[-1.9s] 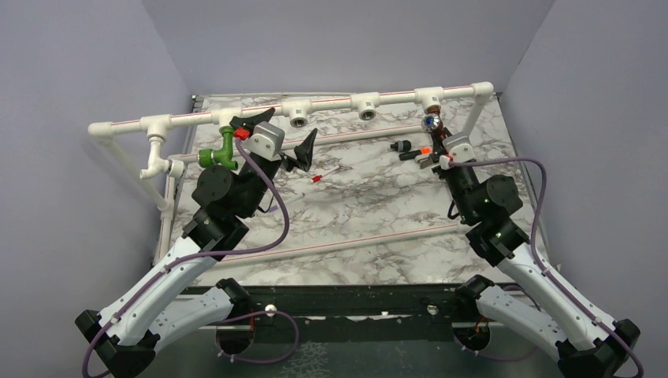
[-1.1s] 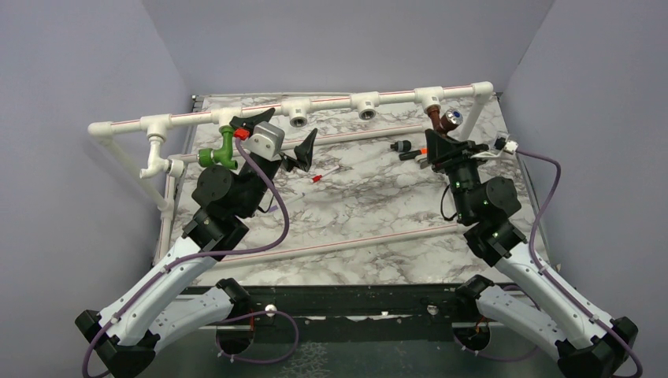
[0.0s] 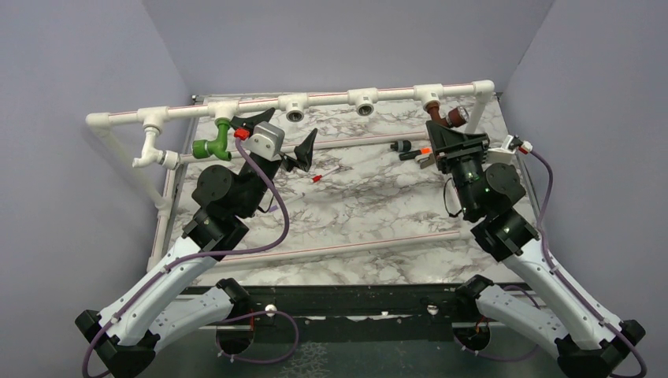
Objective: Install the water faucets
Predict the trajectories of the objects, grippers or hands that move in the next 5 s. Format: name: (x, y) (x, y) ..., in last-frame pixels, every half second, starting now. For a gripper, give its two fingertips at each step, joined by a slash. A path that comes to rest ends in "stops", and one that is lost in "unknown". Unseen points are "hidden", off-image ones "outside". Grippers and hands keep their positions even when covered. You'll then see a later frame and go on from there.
robot's right gripper: (432, 121)/(433, 126) (433, 124)/(438, 135) (438, 127)/(449, 135) (440, 130)/(441, 133) (438, 130)/(437, 133) (437, 123)/(435, 127) (438, 120)/(436, 125) (450, 120)/(442, 135) (457, 128)/(456, 146) (456, 133)/(480, 141) (431, 144)/(465, 123)

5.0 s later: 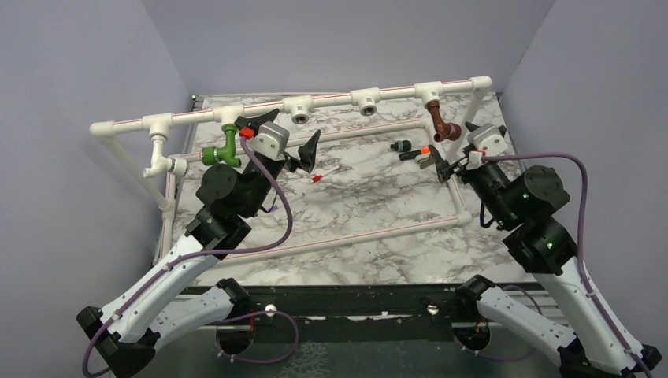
robot's right gripper: (430, 144)/(463, 122) (422, 139)/(445, 114) (430, 124)/(448, 110) (435, 120)/(441, 117) (428, 120)/(436, 119) (429, 119)/(433, 122) (432, 115)/(432, 121) (435, 115)/(432, 121) (444, 112)/(435, 130) (448, 128)/(444, 150) (462, 134)/(473, 151)

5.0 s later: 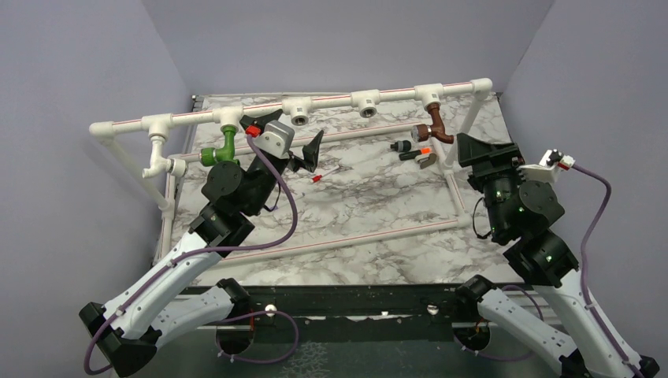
brown faucet: (433, 126) (433, 126) (433, 126) (433, 126) (433, 126) (433, 126) (433, 124) (437, 122) (443, 121) stops
robot's right gripper: (462, 134)/(473, 151) (455, 139)/(494, 131) (436, 159)/(461, 130) (434, 146)/(452, 118) (435, 132)/(446, 112) (437, 124)/(440, 117) (434, 124)/(441, 119) (433, 123)/(442, 120) (434, 120)/(440, 123) (436, 115)/(437, 120) (436, 114)/(435, 120)

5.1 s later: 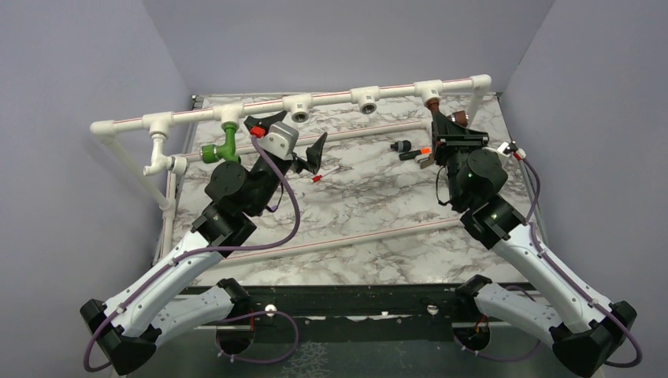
robot's right gripper: (436, 114)/(435, 120) (443, 116)/(440, 127) (452, 118)/(447, 138) (458, 132)/(463, 150) (452, 139)/(482, 138) (442, 150)/(473, 122) (433, 157)/(449, 126) (438, 140)/(445, 117) (443, 128)/(447, 118) (440, 127)/(445, 122) (435, 127)/(446, 123)

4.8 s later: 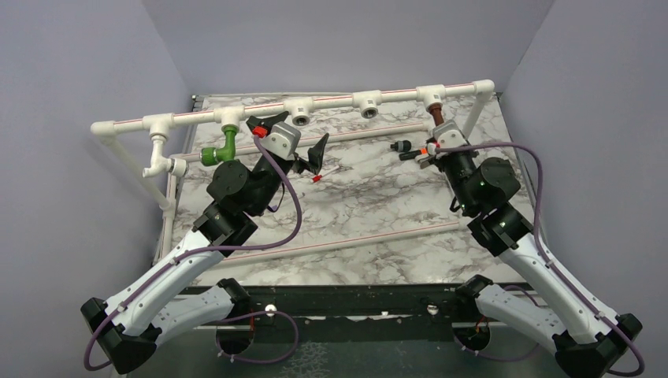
robot's right gripper: (435, 128)/(444, 123) (438, 124)/(451, 124) (441, 122)/(453, 124) (429, 113)/(457, 112) (438, 123)/(472, 116) (426, 134)/(451, 124) (436, 133)/(454, 127) (447, 132)/(454, 130) (442, 127)/(452, 126) (439, 121)/(450, 121) (428, 127)/(456, 125)

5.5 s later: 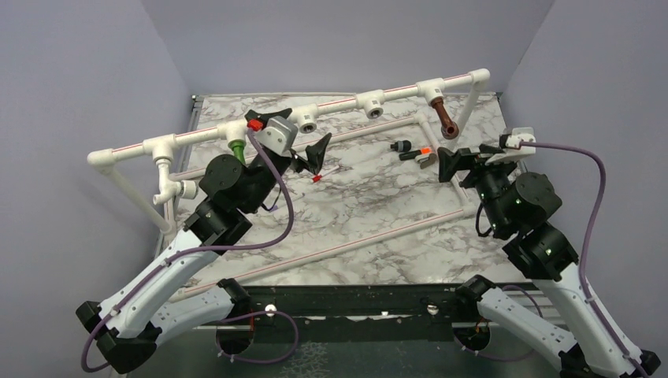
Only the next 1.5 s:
robot's left gripper: (293, 109)/(330, 132) (296, 94)/(333, 117) (281, 110)/(318, 132) (275, 118)/(311, 140)
robot's right gripper: (442, 147)/(480, 144) (431, 187)/(465, 181) (432, 194)/(463, 192) (431, 180)/(460, 178)

